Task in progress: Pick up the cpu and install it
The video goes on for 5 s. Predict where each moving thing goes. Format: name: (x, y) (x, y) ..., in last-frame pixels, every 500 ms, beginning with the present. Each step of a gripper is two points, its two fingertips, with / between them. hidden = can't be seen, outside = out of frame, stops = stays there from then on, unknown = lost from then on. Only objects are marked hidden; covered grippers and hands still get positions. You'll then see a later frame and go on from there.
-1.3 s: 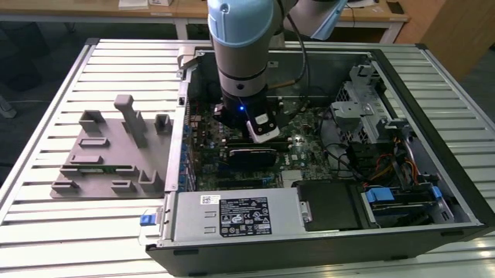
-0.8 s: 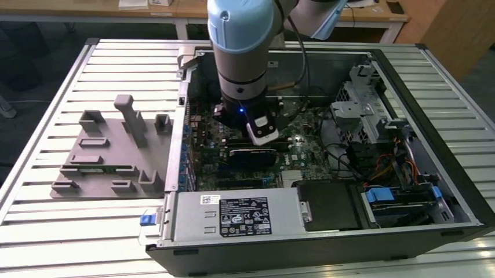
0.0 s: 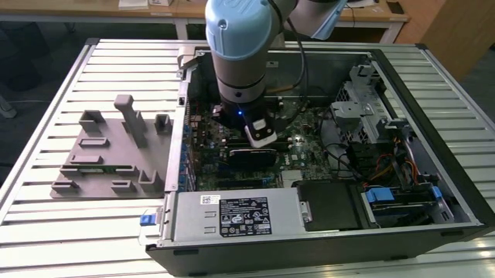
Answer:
gripper: (244, 136)/(243, 136) (243, 137)/(243, 137) (243, 138)/(242, 138) (243, 137)/(242, 137) (243, 133)/(243, 133) (244, 130)/(244, 130) (244, 132)/(244, 132) (248, 133)/(248, 133) (250, 129)/(250, 129) (252, 126)/(252, 126) (255, 127)/(254, 127)

